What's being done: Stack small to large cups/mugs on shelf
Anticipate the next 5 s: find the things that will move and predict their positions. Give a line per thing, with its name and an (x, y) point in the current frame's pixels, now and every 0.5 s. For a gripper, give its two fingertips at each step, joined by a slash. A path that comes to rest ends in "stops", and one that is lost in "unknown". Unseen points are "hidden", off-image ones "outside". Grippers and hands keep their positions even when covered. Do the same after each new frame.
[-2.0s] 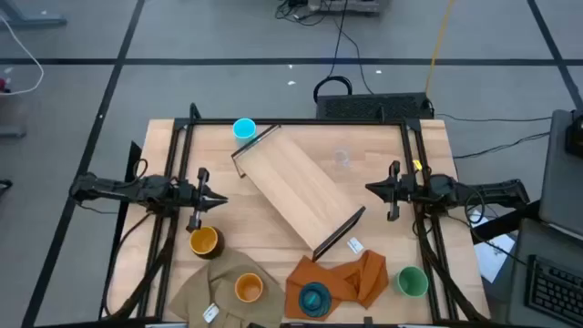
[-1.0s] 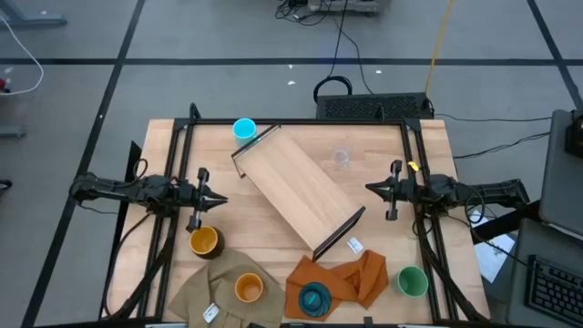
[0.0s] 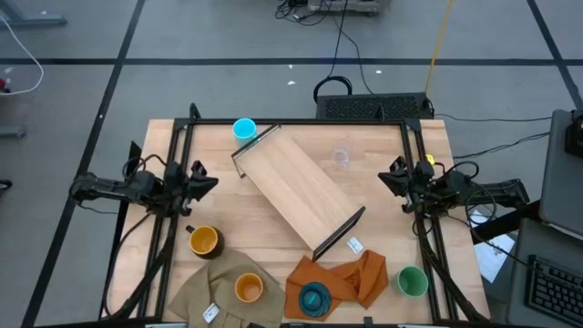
clear plastic cup: (342, 158) (342, 158) (342, 158) (342, 158) (342, 158) (342, 158) (342, 158) (342, 158) (338, 155) (334, 152) (316, 148)
robot's left gripper: (219, 182)/(219, 183) (208, 168)/(207, 170) (212, 141)/(212, 143) (214, 133)/(214, 135) (207, 139)/(207, 140) stops
robot's right gripper: (374, 179)/(374, 179) (393, 162)/(393, 162) (378, 157)/(378, 157) (366, 169)/(366, 169) (360, 167)/(361, 166) (344, 160)/(345, 150) (347, 159)/(348, 151) (345, 159)/(346, 151) (344, 164)/(344, 156) (345, 161)/(345, 161) (339, 164)/(339, 164)

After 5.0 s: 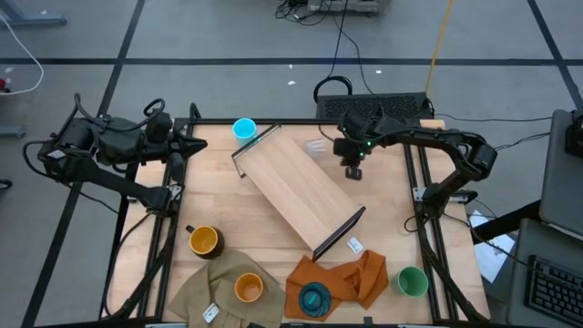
clear plastic cup: (316, 148) (313, 145) (313, 145) (313, 145) (312, 145) (312, 145) (309, 141) stops
robot's left gripper: (208, 142)/(209, 144) (210, 144)/(211, 146) (222, 150)/(222, 151) (223, 149)/(224, 151) (223, 149)/(224, 150) (225, 147)/(225, 149) (225, 151)/(226, 152) (225, 151)/(226, 153) (225, 151)/(226, 153) (229, 157)/(229, 158) (229, 157)/(230, 158)
robot's right gripper: (339, 164)/(339, 164) (322, 145)/(325, 141) (319, 142)/(324, 138) (326, 150)/(331, 147) (323, 148)/(326, 145) (319, 149)/(321, 144) (316, 151)/(318, 148) (320, 144)/(323, 137) (320, 136)/(323, 129) (317, 141)/(320, 135) (315, 142)/(316, 135)

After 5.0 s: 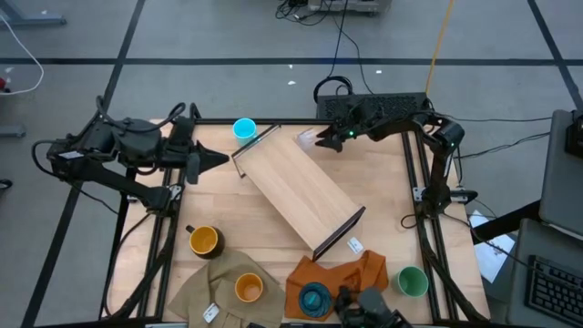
clear plastic cup: (308, 138) (306, 140) (305, 139) (318, 127) (331, 121) (338, 148) (338, 182) (337, 195) (339, 197) (340, 200) (342, 202)
robot's left gripper: (229, 157)/(230, 158) (229, 157)/(230, 158) (229, 157)/(230, 158) (229, 156)/(230, 157) (227, 143)/(228, 145) (221, 138)/(222, 140) (220, 139)/(221, 141) (219, 140)/(220, 142) (218, 141)/(219, 143) (219, 145)/(220, 147) (219, 146)/(220, 147)
robot's right gripper: (315, 142)/(316, 135) (314, 140)/(314, 140) (314, 139)/(314, 139) (327, 134)/(327, 134) (342, 128)/(342, 128) (349, 152)/(349, 152) (348, 190)/(348, 190) (349, 193)/(349, 193) (350, 206)/(350, 206) (353, 210)/(353, 210) (353, 210)/(353, 210)

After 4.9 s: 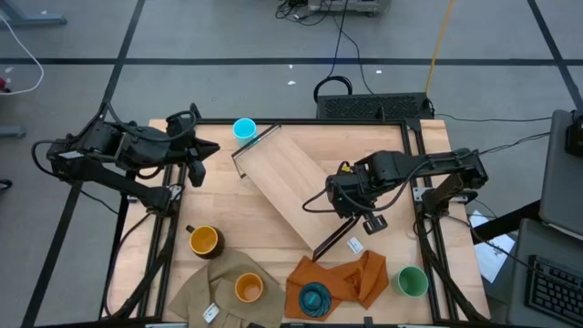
robot's left gripper: (219, 146)/(220, 147) (219, 146)/(220, 147) (219, 146)/(220, 147) (220, 147)/(221, 149) (220, 147)/(221, 149) (222, 164)/(222, 166) (231, 190)/(232, 191) (242, 232)/(246, 240) (249, 261)/(253, 269) (241, 262)/(246, 271) (241, 269)/(246, 277)
robot's right gripper: (353, 210)/(353, 210) (352, 209)/(352, 209) (352, 209)/(352, 209) (352, 210)/(352, 209) (353, 211)/(351, 207) (349, 198)/(347, 191) (353, 160)/(354, 153) (367, 154)/(367, 147) (377, 159)/(377, 152) (379, 159)/(379, 152) (389, 150)/(389, 143)

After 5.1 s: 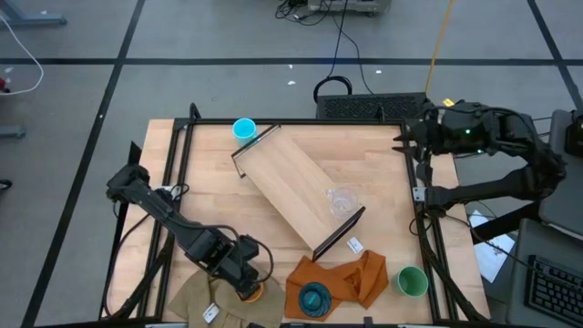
orange plastic cup: (249, 287) (249, 287) (249, 287) (249, 287) (249, 287) (249, 287) (251, 290) (249, 292) (268, 259) (284, 233) (287, 208)
robot's left gripper: (241, 270)/(246, 278) (240, 271)/(246, 279) (241, 277)/(246, 285) (241, 274)/(247, 282) (243, 269)/(249, 277) (243, 271)/(249, 279) (243, 281)/(247, 287) (244, 285)/(244, 285) (259, 253)/(259, 253) (276, 222)/(276, 222) (277, 198)/(277, 198)
robot's right gripper: (391, 148)/(392, 141) (392, 148)/(393, 141) (392, 147)/(393, 140) (391, 151)/(391, 144) (390, 152)/(391, 146) (389, 154)/(390, 147) (389, 154)/(390, 147) (389, 154)/(390, 147) (391, 155)/(391, 148) (390, 155)/(391, 148) (375, 169)/(375, 163)

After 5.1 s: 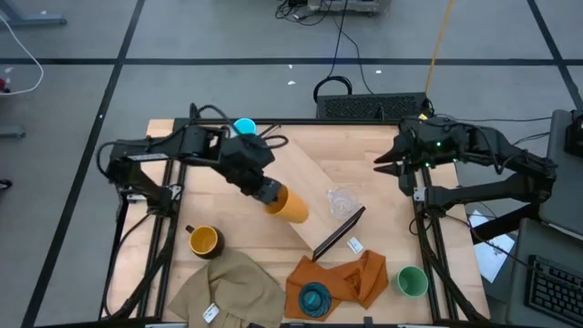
orange plastic cup: (287, 204) (289, 207) (298, 216) (305, 221) (305, 219) (309, 223) stops
robot's left gripper: (275, 199)/(275, 199) (277, 201)/(277, 201) (289, 207)/(289, 207) (293, 213)/(293, 213) (293, 213)/(293, 213) (299, 219)/(299, 219) (299, 219)/(299, 220) (305, 218)/(306, 218) (301, 218)/(302, 219) (300, 218)/(301, 219) (301, 217)/(308, 220)

